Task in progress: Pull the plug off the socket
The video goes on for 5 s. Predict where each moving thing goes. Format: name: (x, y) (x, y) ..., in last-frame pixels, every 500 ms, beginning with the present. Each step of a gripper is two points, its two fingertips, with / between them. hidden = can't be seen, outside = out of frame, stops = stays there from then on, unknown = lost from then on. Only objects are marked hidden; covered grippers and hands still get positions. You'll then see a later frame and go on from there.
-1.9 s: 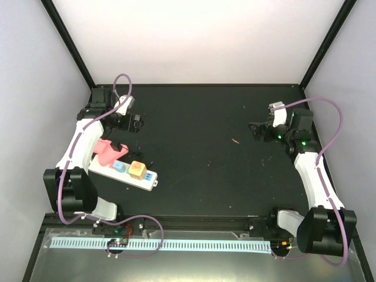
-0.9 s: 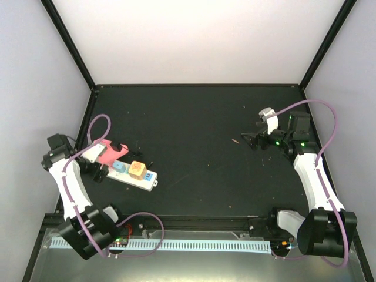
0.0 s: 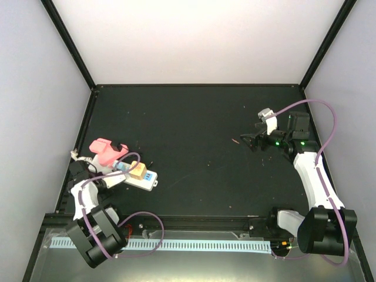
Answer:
white power strip: (123, 173) (127, 166) (129, 160) (128, 160) (128, 160) (125, 160) (125, 160) (130, 159) (140, 157) (162, 150) (174, 160)
orange cube plug: (137, 170) (142, 160) (143, 152) (143, 153) (143, 153) (142, 153) (142, 153) (148, 152) (158, 150) (180, 143) (192, 151)
small blue plug: (119, 166) (122, 160) (123, 155) (122, 155) hidden hidden hidden hidden (142, 152) (161, 145) (173, 155)
pink triangular adapter: (107, 152) (108, 148) (107, 145) (107, 145) (107, 145) (106, 145) (106, 145) (113, 144) (123, 142) (144, 136) (154, 146)
left gripper: (119, 182)/(114, 192) (130, 178)/(126, 189) (137, 170)/(132, 181) (135, 165)/(131, 176) (127, 157)/(119, 172) (125, 156)/(115, 172) (125, 156)/(115, 173) (126, 156)/(115, 173) (126, 157)/(116, 173) stops
right gripper: (240, 136)/(253, 150) (240, 136)/(253, 150) (233, 140)/(250, 154) (189, 157)/(207, 164) (164, 155)/(174, 166) (152, 154)/(159, 167) (150, 154)/(157, 167) (156, 153)/(163, 166) (166, 151)/(172, 164) (188, 144)/(194, 157) (201, 152)/(207, 165)

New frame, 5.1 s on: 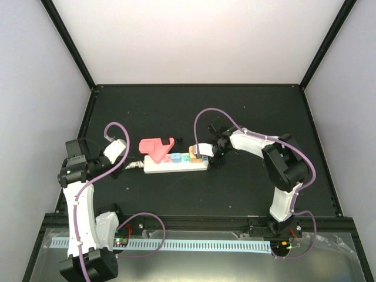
white power strip: (176, 163) (183, 166) (187, 168) (191, 169) (191, 169) (191, 169) (188, 171) stops
orange cube plug: (196, 154) (201, 157) (204, 159) (206, 161) (206, 161) (206, 161) (203, 164) stops
small blue plug: (176, 157) (181, 161) (184, 163) (186, 164) (186, 164) (186, 164) (183, 166) (182, 167) hidden hidden hidden
pink triangular adapter: (156, 149) (162, 151) (165, 152) stops
left gripper: (128, 160)/(116, 176) (139, 161)/(130, 176) (152, 163)/(146, 177) (163, 167)/(159, 181) (169, 176)/(164, 190) (174, 180)/(168, 196) (178, 179)/(173, 195) (186, 175)/(181, 191) (191, 172)/(187, 187) stops
right gripper: (204, 155)/(210, 167) (207, 156)/(212, 169) (208, 155)/(211, 168) (208, 156)/(209, 168) (203, 157)/(206, 170) (203, 156)/(206, 168) (199, 158)/(203, 170) stops

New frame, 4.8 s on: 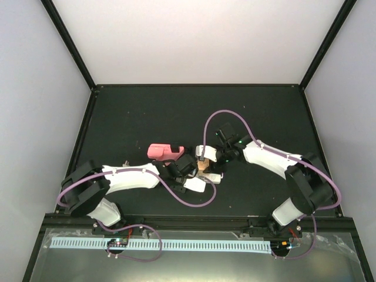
orange cube plug: (203, 164) (204, 163) (208, 159) (221, 144) (244, 126) (260, 119) (264, 120) stops
left gripper: (193, 171)/(189, 186) (194, 171)/(190, 186) (195, 170)/(191, 186) (197, 168)/(192, 186) (185, 165)/(181, 185) (175, 163)/(171, 183) (173, 163)/(168, 183) (171, 162)/(167, 182) (170, 161)/(166, 180) (171, 160)/(166, 177) (171, 159)/(167, 177)
right gripper: (200, 159)/(205, 171) (201, 158)/(206, 170) (206, 154)/(210, 166) (221, 137)/(223, 150) (245, 119)/(245, 132) (259, 114)/(255, 124) (261, 116)/(257, 126) (259, 116)/(255, 127) (257, 112)/(254, 122) (265, 105)/(275, 113) (260, 113)/(270, 120)

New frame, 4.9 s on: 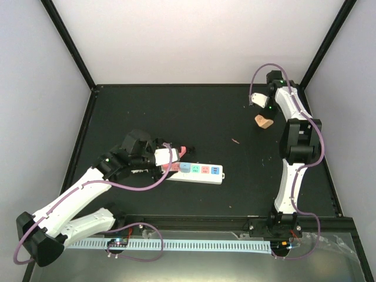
orange cube plug: (264, 120) (256, 124) (256, 124) (256, 124) (256, 124) (256, 124) (256, 124) (256, 124) (256, 124) (256, 124) hidden
small blue plug: (185, 167) (185, 167) (185, 167) (185, 167) (185, 167) (185, 167) (185, 167) (185, 167) (186, 167) (186, 164) (202, 150)
left gripper: (171, 159)/(166, 177) (172, 159)/(168, 176) (171, 156)/(169, 172) (161, 159)/(156, 175) (158, 175)/(153, 191) (166, 175)/(161, 192) (170, 174)/(165, 190) (174, 172)/(168, 188) (176, 169)/(170, 186) (176, 169)/(171, 185) (177, 167)/(172, 184)
right gripper: (260, 113)/(271, 120) (255, 116)/(264, 123) (249, 115)/(260, 120) (217, 134)/(231, 139) (194, 155)/(202, 160) (182, 161)/(187, 170) (181, 162)/(187, 171) (181, 163)/(187, 172) (182, 163)/(188, 172) (182, 160)/(187, 168) (200, 146)/(203, 154)

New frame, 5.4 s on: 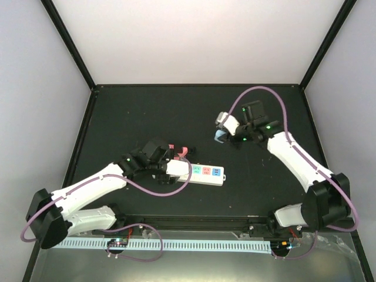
small blue plug: (220, 136) (262, 120) (269, 121) (273, 123) (275, 125) (271, 126) (270, 127) hidden (270, 127) stops
left gripper: (178, 164)/(174, 183) (172, 163)/(168, 182) (169, 160)/(166, 179) (167, 157)/(165, 176) (165, 155)/(164, 174) (165, 156)/(163, 175) (162, 160)/(159, 177) (160, 164)/(156, 181) (163, 165)/(158, 181) (165, 164)/(160, 180) (166, 163)/(161, 179)
right gripper: (219, 131)/(221, 140) (261, 116)/(261, 125) (267, 117)/(269, 125) (270, 120)/(275, 126) (270, 122)/(279, 127) (250, 117)/(261, 121) (215, 121)/(227, 125) (184, 138)/(197, 143) (175, 147)/(187, 152) stops

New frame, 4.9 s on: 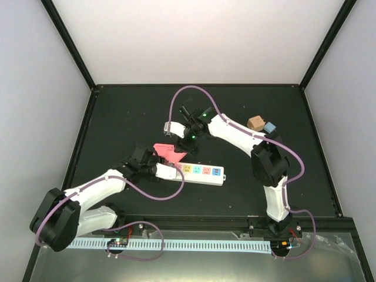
pink triangular adapter: (170, 154) (170, 154) (169, 154) (170, 153) (173, 153) (174, 152) (175, 152) (176, 152) (178, 151) stops
left gripper: (166, 163)/(161, 179) (166, 164)/(160, 180) (166, 164)/(160, 180) (168, 164)/(162, 180) (169, 163)/(164, 178) (171, 162)/(165, 178) (171, 161)/(166, 177) (173, 161)/(167, 177) (174, 162)/(168, 178) stops

